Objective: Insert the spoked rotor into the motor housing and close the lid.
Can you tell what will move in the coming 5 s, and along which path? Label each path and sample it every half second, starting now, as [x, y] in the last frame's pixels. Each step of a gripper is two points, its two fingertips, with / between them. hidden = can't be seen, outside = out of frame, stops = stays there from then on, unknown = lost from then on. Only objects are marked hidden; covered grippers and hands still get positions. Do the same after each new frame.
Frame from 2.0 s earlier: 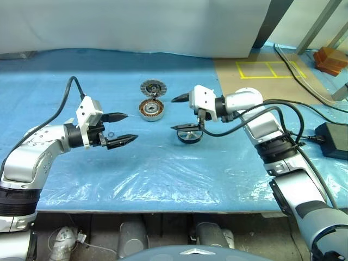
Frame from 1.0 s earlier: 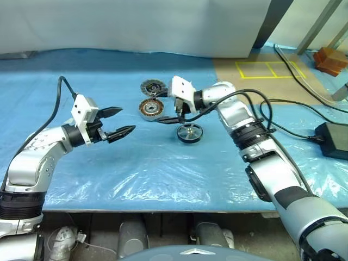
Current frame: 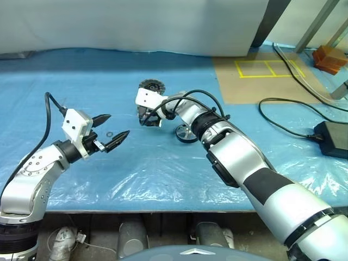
motor housing with copper coils: [150, 110] [149, 114] [148, 118] [149, 122] [148, 130] [146, 138] [147, 141] stops
round motor lid with circuit board: [152, 88] [150, 91] [149, 95] [149, 99] [146, 108] [144, 116] [143, 118] [143, 118] [145, 118] stops
left gripper: [111, 115]/[130, 131] [112, 114]/[131, 129] [112, 113]/[131, 128] [113, 113]/[132, 126] [115, 113]/[134, 127] [118, 113]/[135, 127] [119, 119]/[136, 134] [113, 126]/[129, 139] [98, 120]/[117, 126] [106, 124]/[124, 131] [110, 126]/[128, 134]
right gripper: [139, 106]/[140, 122] [141, 108]/[142, 125] [143, 110]/[144, 127] [146, 113]/[147, 131] [146, 127]/[146, 144] [147, 140]/[145, 156] [161, 140]/[159, 151] [178, 127]/[174, 136] [190, 116]/[182, 122] [195, 118]/[187, 123] [194, 122]/[187, 127]

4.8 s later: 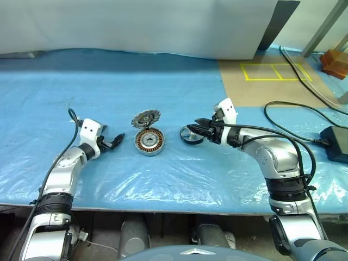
left gripper: [107, 126]/[125, 134] [115, 128]/[132, 135] [113, 124]/[131, 132] [117, 127]/[131, 134] [121, 131]/[132, 138] [125, 135]/[130, 139] [136, 137]/[140, 141] [147, 134]/[151, 139] [152, 135]/[155, 141] [154, 135]/[158, 140] [150, 131]/[160, 142]
right gripper: [194, 120]/[186, 126] [195, 125]/[188, 129] [194, 127]/[188, 132] [194, 128]/[188, 132] [194, 128]/[188, 133] [195, 129]/[189, 133] [195, 129]/[189, 134] [197, 128]/[191, 133] [200, 128]/[193, 133] [201, 129]/[194, 134] [202, 130]/[195, 135]

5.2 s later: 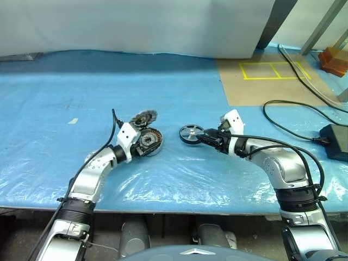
left gripper: [148, 129]/[161, 143] [138, 139]/[150, 152] [110, 139]/[125, 148] [114, 141]/[128, 150] [117, 142]/[131, 151] [121, 141]/[134, 151] [122, 142]/[136, 152] [123, 141]/[136, 151] [123, 142]/[137, 151] [125, 141]/[138, 151] [130, 141]/[144, 152]
right gripper: [203, 131]/[196, 136] [192, 123]/[185, 127] [158, 129]/[155, 132] [147, 131]/[144, 135] [140, 131]/[138, 133] [139, 127]/[136, 130] [141, 135]/[140, 138] [134, 130]/[132, 133] [136, 135]/[134, 138] [138, 137]/[136, 140] [171, 127]/[169, 131]

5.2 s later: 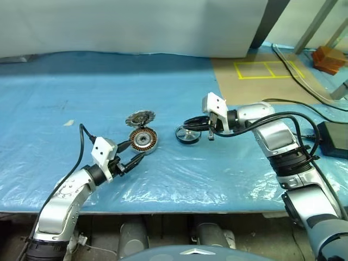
spoked rotor: [188, 134] [188, 134] [191, 134] [184, 132] [167, 130] [149, 133] [149, 134] [144, 136] [136, 137] [128, 139] [118, 139]
left gripper: [133, 141]/[146, 152] [138, 141]/[151, 152] [139, 144]/[152, 154] [135, 141]/[147, 152] [121, 135]/[134, 146] [119, 135]/[133, 145] [123, 136]/[136, 146] [124, 137]/[137, 147] [125, 137]/[138, 147] [125, 138]/[138, 148] [108, 135]/[123, 143]
right gripper: [184, 122]/[183, 127] [183, 121]/[187, 138] [185, 125]/[193, 142] [181, 124]/[186, 137] [168, 124]/[169, 134] [150, 128]/[150, 135] [150, 129]/[150, 135] [149, 125]/[148, 134] [147, 119]/[146, 132] [145, 114]/[143, 130] [133, 109]/[128, 126]

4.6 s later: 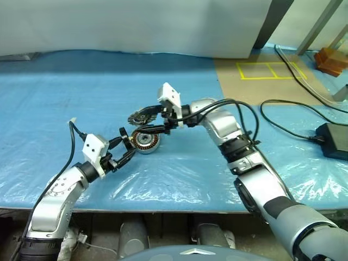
motor housing with copper coils: [145, 140] [143, 139] [140, 138] stops
spoked rotor: [127, 140] [116, 139] [105, 139] [96, 138] [96, 137] [94, 136] [91, 135] [95, 136] [102, 132] [117, 118] [128, 105]
small metal washer: [145, 138] [142, 137] [140, 136] stops
left gripper: [124, 138]/[137, 148] [104, 134]/[119, 142] [84, 130]/[101, 137] [82, 129]/[98, 136] [95, 129]/[109, 135] [97, 128]/[110, 133] [92, 126]/[103, 132] [95, 130]/[99, 133] [101, 127]/[105, 130] [114, 113]/[117, 116] [124, 99]/[127, 103]
right gripper: [138, 113]/[136, 130] [132, 108]/[126, 125] [125, 104]/[117, 120] [107, 98]/[98, 116] [127, 101]/[119, 119] [137, 103]/[129, 119] [141, 103]/[132, 119] [140, 103]/[131, 119] [140, 107]/[134, 124] [140, 103]/[135, 121] [141, 94]/[132, 112]

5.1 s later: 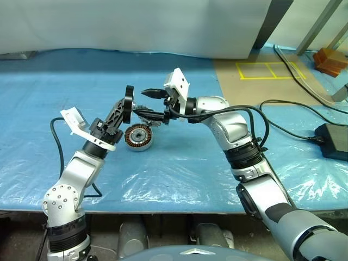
spoked rotor: [128, 104] [131, 103] [133, 100] [131, 96] [129, 96] [128, 96] [128, 95] [130, 94] [133, 102] [132, 129] [141, 125]
left gripper: [125, 98]/[127, 102] [128, 96]/[130, 100] [130, 94]/[132, 98] [127, 90]/[130, 94] [125, 89]/[128, 93] [124, 90]/[127, 94] [124, 89]/[127, 94] [118, 85]/[121, 90] [94, 74]/[97, 79] [101, 88]/[103, 93] [111, 92]/[113, 97]
right gripper: [141, 92]/[132, 110] [139, 97]/[137, 106] [138, 94]/[136, 107] [137, 88]/[133, 106] [135, 91]/[132, 103] [133, 93]/[132, 102] [134, 92]/[132, 101] [135, 91]/[134, 100] [138, 99]/[137, 108] [136, 125]/[136, 133] [145, 122]/[144, 128]

